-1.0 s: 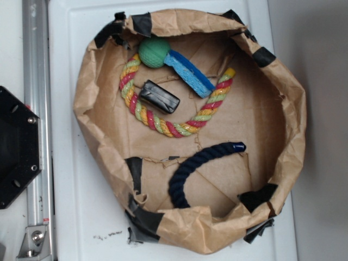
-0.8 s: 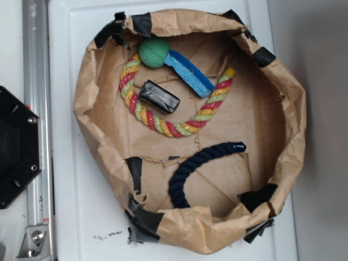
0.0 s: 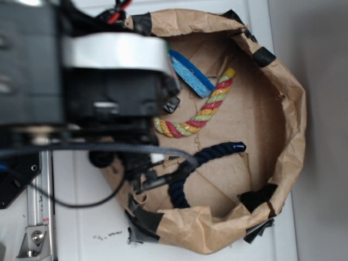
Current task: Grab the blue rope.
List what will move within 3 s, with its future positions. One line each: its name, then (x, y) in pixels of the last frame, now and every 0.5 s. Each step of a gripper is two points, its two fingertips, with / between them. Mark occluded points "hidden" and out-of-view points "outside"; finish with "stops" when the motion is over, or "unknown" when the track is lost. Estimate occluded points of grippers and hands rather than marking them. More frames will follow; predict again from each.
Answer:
dark blue rope: (192, 165) (192, 165) (192, 165) (192, 165) (196, 169) (204, 178) (212, 187)
multicolored rope: (173, 113) (173, 113) (173, 113) (173, 112) (174, 109) (175, 107) (175, 105)
black robot gripper: (155, 92)/(155, 133) (200, 113)/(198, 154) (207, 144)/(200, 182) (179, 147)/(171, 182) (199, 144)/(194, 176) (201, 155)/(195, 180) (203, 165)/(196, 184)

